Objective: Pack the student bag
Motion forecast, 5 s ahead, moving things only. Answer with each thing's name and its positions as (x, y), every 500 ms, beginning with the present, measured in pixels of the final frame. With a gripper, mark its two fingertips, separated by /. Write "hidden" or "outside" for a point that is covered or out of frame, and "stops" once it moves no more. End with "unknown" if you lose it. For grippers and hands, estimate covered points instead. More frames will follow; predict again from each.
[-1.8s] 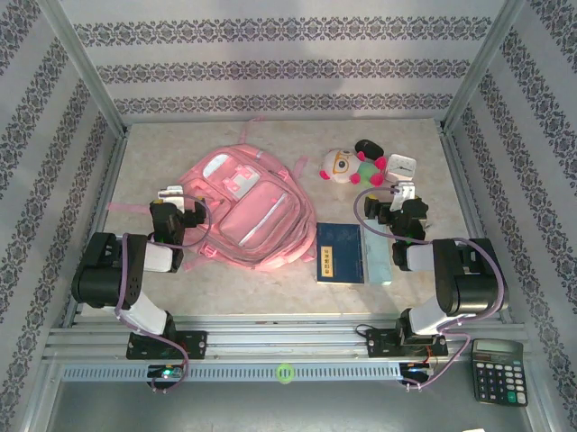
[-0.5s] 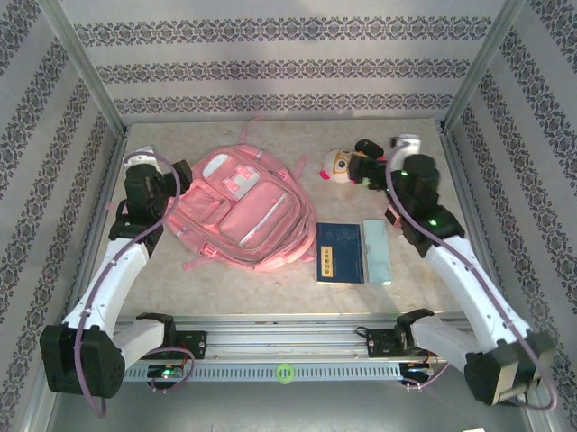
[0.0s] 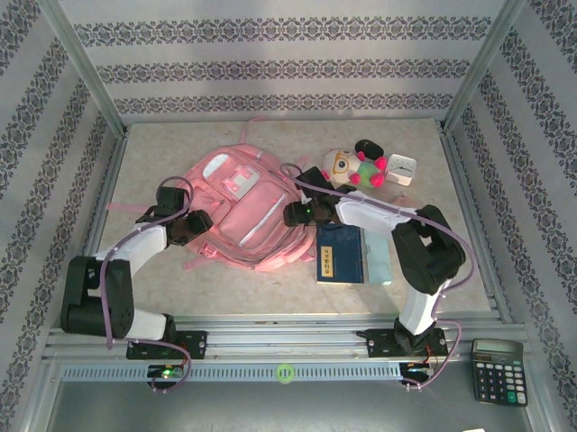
pink backpack: (246, 208) (245, 211) (245, 214) (245, 215) (245, 215) (244, 216) (243, 216) (241, 218) (240, 225) stops
robot's left gripper: (195, 233)/(208, 224) (196, 210)/(209, 203) (197, 183)/(215, 183) (253, 235)/(259, 256) (262, 228)/(266, 249) (263, 225)/(268, 249) (263, 228)/(263, 228) (239, 216)/(240, 217) (235, 219)/(236, 220) stops
robot's right gripper: (289, 219)/(308, 217) (261, 251)/(278, 250) (277, 232)/(298, 231) (325, 223)/(344, 224) (326, 229)/(344, 229) (327, 233)/(345, 232) (327, 234)/(345, 234) (310, 237)/(323, 229) (302, 226)/(312, 216) (296, 222)/(301, 212) (301, 214)/(301, 214)

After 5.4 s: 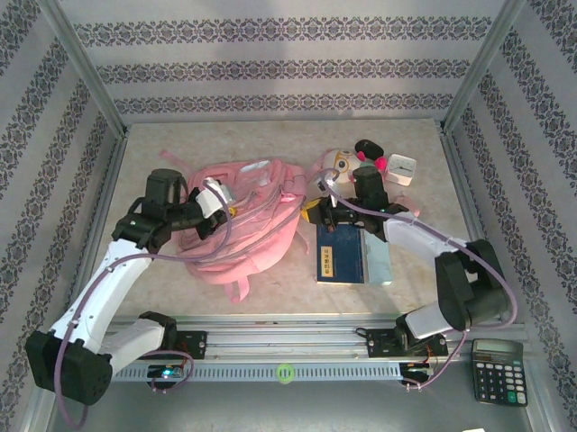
pink backpack: (243, 220) (236, 217) (234, 210) (245, 213) (256, 219) (261, 212) (261, 198) (251, 189) (249, 189) (247, 192) (246, 198)
white, pink and green plush toy: (352, 167) (352, 167) (352, 167) (352, 167) (352, 167) (361, 170) (370, 172) stops
white square clock: (400, 169) (400, 169) (400, 169) (400, 169) (400, 169) (407, 168) (414, 167) stops
robot's left gripper: (233, 208)/(233, 209) (243, 201)/(244, 201) (261, 197)/(262, 198) (268, 207)/(269, 207) (268, 213)/(268, 213) (264, 202)/(264, 203) (224, 196)/(239, 206) (228, 242)/(245, 246) (233, 236)/(239, 237) (227, 237)/(227, 237) (210, 233)/(210, 233)
robot's right gripper: (301, 213)/(301, 212) (289, 235)/(290, 235) (279, 241)/(279, 241) (301, 222)/(311, 230) (292, 223)/(303, 235) (282, 221)/(282, 221) (259, 211)/(259, 211) (244, 205)/(245, 206) (239, 204)/(239, 204) (241, 204)/(241, 205) (260, 198)/(260, 198)

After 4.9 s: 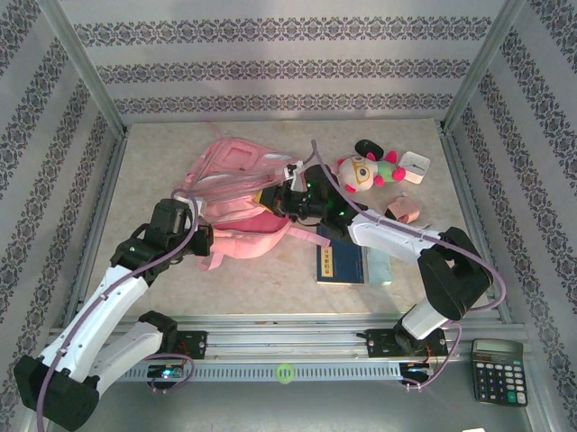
pink backpack: (244, 197) (251, 199) (257, 203) (260, 204) (266, 205) (271, 211) (270, 222) (269, 222) (267, 219) (247, 214) (238, 207)
robot's left gripper: (210, 233)/(210, 233) (219, 238)/(219, 238) (233, 249)/(233, 249) (239, 249)/(239, 249) (231, 242)/(231, 242) (205, 225)/(205, 225) (188, 207)/(206, 207) (211, 207)/(227, 229) (235, 211)/(238, 217) (215, 217)/(216, 218) (200, 210)/(214, 229)
robot's right gripper: (257, 198)/(257, 199) (274, 191)/(277, 196) (286, 229)/(301, 216) (258, 254)/(263, 232) (260, 233)/(260, 232) (283, 227)/(283, 227) (279, 222)/(279, 221) (252, 218)/(252, 218) (249, 215)/(251, 204) (288, 224)/(304, 225) (319, 211)/(335, 218)

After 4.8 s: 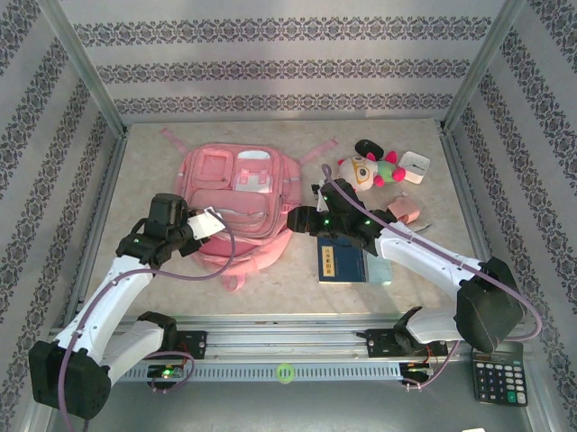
dark blue book: (342, 253) (342, 253) (342, 253) (342, 253) (342, 253) (340, 253) (337, 252) (333, 245) (325, 238) (315, 232) (312, 228)
light blue pencil case: (378, 251) (378, 251) (378, 251) (377, 250) (377, 249) (389, 246) stops
robot's left gripper: (201, 220)/(206, 232) (209, 212)/(226, 223) (268, 245)/(282, 247) (306, 253)/(316, 253) (324, 252)/(327, 252) (321, 256)/(324, 256) (320, 255)/(323, 256) (315, 251)/(318, 252) (303, 253)/(314, 255) (286, 208)/(295, 237) (278, 231)/(277, 261)
robot's right gripper: (289, 221)/(304, 224) (360, 221)/(377, 230) (343, 253)/(360, 261) (355, 252)/(373, 262) (337, 244)/(353, 251) (351, 245)/(369, 255) (344, 247)/(357, 255) (328, 235)/(335, 242) (343, 244)/(344, 244) (329, 236)/(330, 234) (313, 254)/(313, 252)

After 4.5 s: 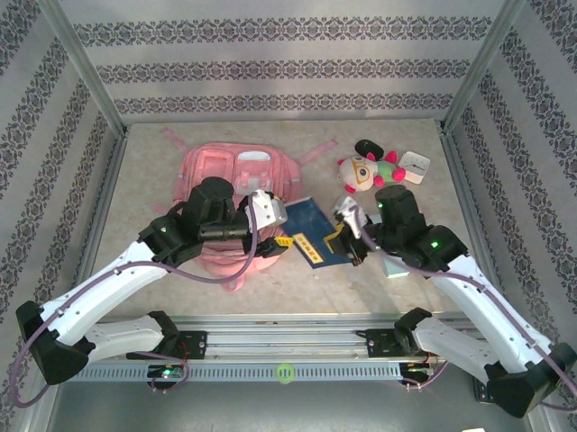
dark blue book: (315, 232) (312, 228) (309, 224) (307, 220) (298, 234) (293, 241) (297, 224) (303, 220) (320, 221) (322, 224) (324, 227)
robot's left gripper: (284, 209)/(292, 239) (279, 232)/(277, 262) (280, 233)/(281, 236) (283, 210)/(285, 229) (265, 206)/(269, 240) (276, 234)/(277, 246) (283, 225)/(284, 227) (290, 216)/(291, 220) (241, 203)/(248, 234) (227, 215)/(229, 244) (233, 221)/(233, 221)
robot's right gripper: (325, 240)/(326, 238) (312, 253)/(312, 251) (326, 234)/(333, 218) (331, 230)/(331, 229) (315, 249)/(316, 247) (302, 243)/(303, 241) (320, 231)/(330, 209) (310, 230)/(310, 228) (328, 230)/(328, 229) (329, 235)/(329, 234) (330, 235)/(331, 234)

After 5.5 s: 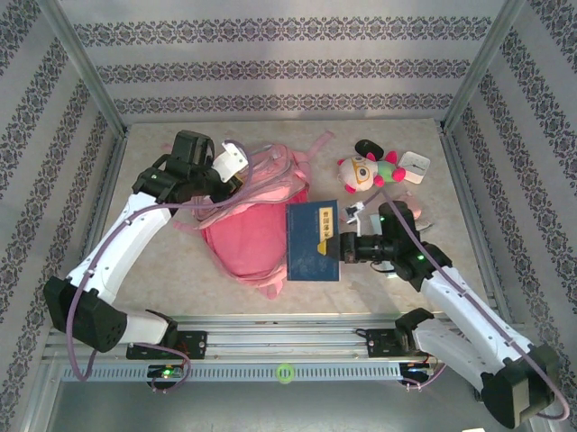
pink backpack: (252, 213) (255, 213) (256, 215) (257, 214) (257, 214) (257, 214) (256, 215) (256, 214) (255, 212) (258, 210) (276, 200)
dark blue book: (313, 241) (276, 249) (261, 233) (263, 214) (265, 209) hidden hidden hidden hidden hidden hidden
robot's left gripper: (240, 181)/(240, 181) (244, 181)/(244, 181) (247, 183)/(247, 183) (249, 186)/(249, 186) (250, 186)/(250, 186) (250, 186)/(250, 186) (253, 196)/(253, 196) (245, 203)/(264, 218) (196, 209)/(220, 206) (193, 216)/(216, 212) (219, 218)/(234, 224)
robot's right gripper: (319, 248)/(320, 249) (281, 254)/(282, 255) (264, 238)/(265, 239) (259, 216)/(260, 217) (261, 207)/(268, 217) (268, 219)/(269, 221) (277, 230)/(285, 237) (311, 233)/(329, 232) (250, 275)/(255, 247) (255, 256)/(255, 255) (304, 218)/(304, 218)

